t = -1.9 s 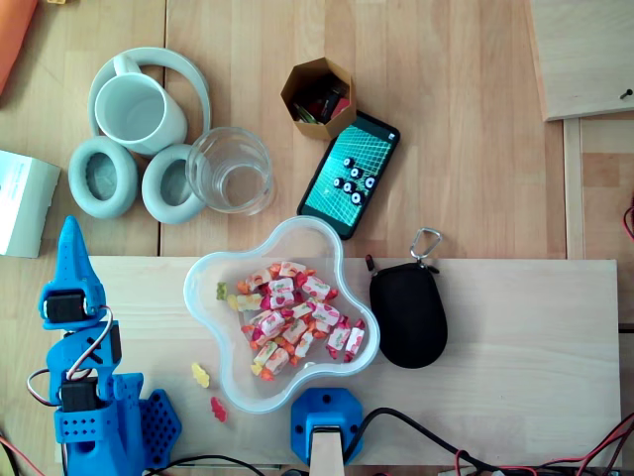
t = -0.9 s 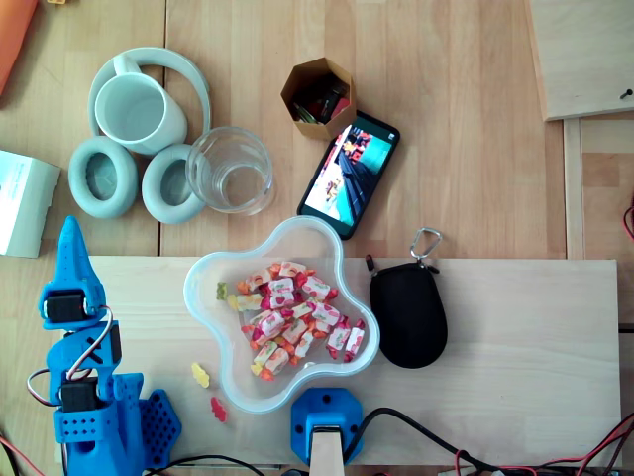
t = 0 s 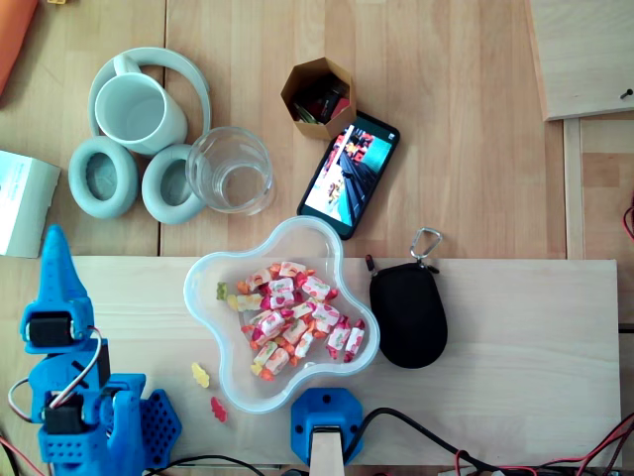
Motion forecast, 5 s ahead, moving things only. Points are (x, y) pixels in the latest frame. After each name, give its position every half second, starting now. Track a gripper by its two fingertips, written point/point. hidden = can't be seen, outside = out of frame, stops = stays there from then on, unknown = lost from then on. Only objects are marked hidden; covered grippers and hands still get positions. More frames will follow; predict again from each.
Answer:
gripper: (54, 225)/(53, 225) (178, 266)/(179, 266) (211, 271)/(212, 271) (268, 325)/(269, 325) (242, 364)/(242, 364) (250, 357)/(262, 378) (236, 318)/(247, 343) (257, 320)/(268, 345) (261, 318)/(272, 343) stops

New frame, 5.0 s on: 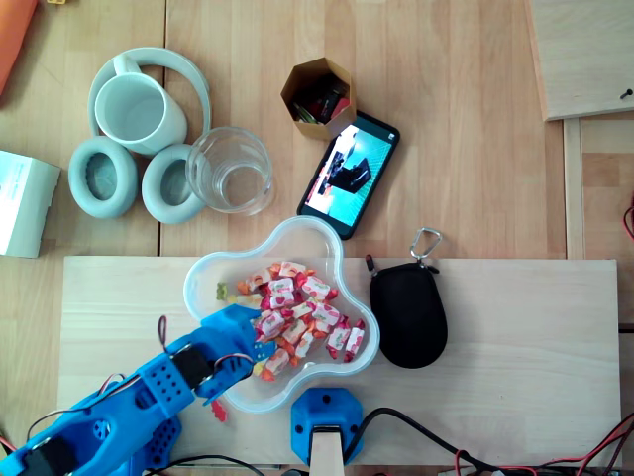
pink and white wrapped candy: (271, 322) (271, 322) (269, 320) (267, 318) (267, 318) (270, 316) (282, 306) (281, 238) (243, 190) (204, 143) (159, 101)
gripper: (263, 317)/(273, 340) (269, 313)/(279, 336) (269, 313)/(274, 325) (269, 313)/(274, 325) (269, 313)/(274, 324) (269, 313)/(273, 322) (290, 296)/(295, 306) (280, 229)/(289, 237) (261, 185)/(272, 194) (190, 134)/(202, 140) (153, 92)/(166, 97)

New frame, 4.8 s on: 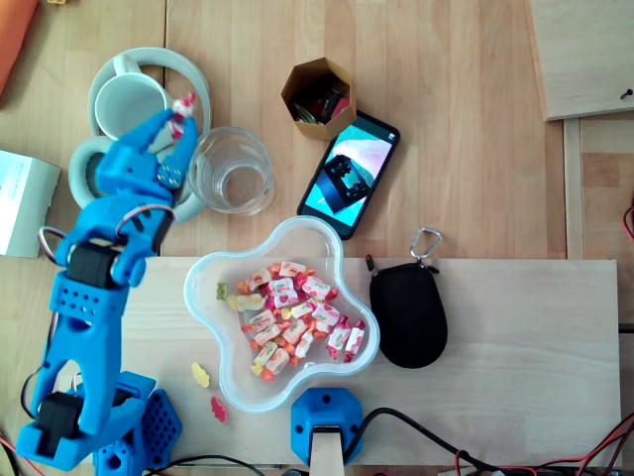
pink and white wrapped candy: (181, 114) (134, 92) (113, 92) (112, 102) (109, 104) (106, 105) (105, 105) (140, 119) (149, 122) stops
gripper: (175, 107)/(188, 113) (114, 81)/(127, 84) (112, 92)/(124, 95) (99, 97)/(111, 100) (101, 103)/(113, 105) (100, 103)/(112, 105) (100, 103)/(112, 105) (101, 103)/(121, 106) (101, 102)/(123, 106) outside/(21, 106) outside

